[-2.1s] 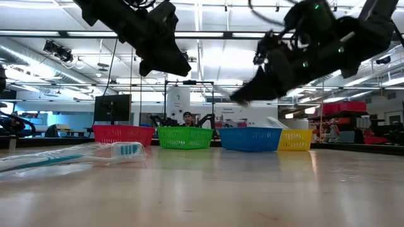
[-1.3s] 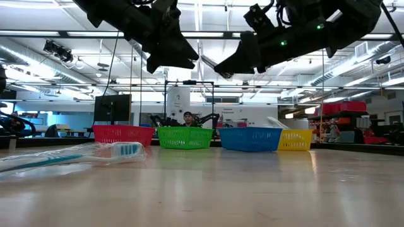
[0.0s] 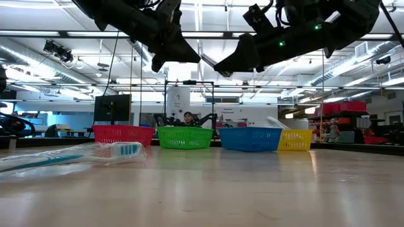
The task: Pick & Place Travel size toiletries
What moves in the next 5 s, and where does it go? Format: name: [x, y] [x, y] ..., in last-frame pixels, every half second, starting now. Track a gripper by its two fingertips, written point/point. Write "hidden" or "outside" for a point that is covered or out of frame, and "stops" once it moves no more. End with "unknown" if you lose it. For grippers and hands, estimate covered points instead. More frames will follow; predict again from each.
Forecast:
small clear toiletry packet: [217, 66] [195, 86] [185, 106] [189, 119] hidden hidden hidden hidden hidden hidden hidden
wrapped teal and white toothbrush: [71, 158] [71, 158] [71, 158] [71, 158] [71, 158] [71, 158] [71, 158] [71, 157] [71, 157] [110, 119] [148, 81]
robot's left gripper: [200, 60]/[200, 60] [189, 78]/[190, 78] [182, 96]/[182, 96] [188, 122]/[188, 122] [181, 136]/[184, 134] [200, 113]/[206, 108] [184, 114]/[187, 105] [135, 126]/[139, 116] [103, 148]/[111, 144] [103, 163]/[107, 163] [164, 98]/[166, 97]
robot's right gripper: [215, 68]/[217, 68] [214, 74]/[218, 75] [215, 75]/[219, 76] [217, 83]/[221, 84] [225, 99]/[228, 99] [223, 101]/[225, 102] [224, 102]/[227, 106] stops

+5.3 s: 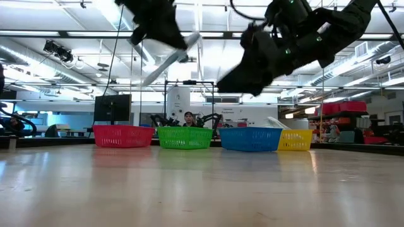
wrapped teal and white toothbrush: [172, 59] [198, 31] [199, 31] [199, 33] [231, 60] [262, 88] [287, 113] [287, 127] [290, 130] stops
robot's left gripper: [184, 51]/[184, 51] [214, 8]/[214, 6] [216, 4]/[217, 3] [215, 5]/[216, 3] [208, 21]/[211, 15] [207, 21]/[212, 15] [208, 20]/[212, 15] [208, 21]/[211, 16] [184, 24]/[188, 21] outside outside
robot's right gripper: [218, 87]/[219, 94] [207, 16]/[206, 31] [198, 3]/[198, 14] [198, 14]/[198, 16] [217, 29]/[217, 30] [270, 69]/[271, 69] [281, 115]/[282, 115] [286, 127]/[292, 127] [282, 97]/[287, 99] [283, 43]/[283, 44] [305, 43]/[305, 43]

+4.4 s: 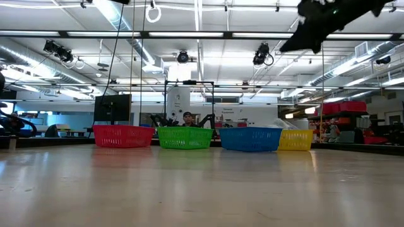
robot's left gripper: [132, 4]/[133, 2] outside [93, 4]/[92, 3] [97, 9]/[96, 9] [98, 17]/[98, 16] [100, 19]/[99, 18] stops
robot's right gripper: [280, 53]/[281, 53] [303, 45]/[303, 45] [319, 34]/[319, 34] [324, 25]/[324, 25] [317, 32]/[317, 32] [314, 38]/[314, 38] [313, 50]/[313, 50] [310, 62]/[310, 62] [308, 70]/[308, 70] stops

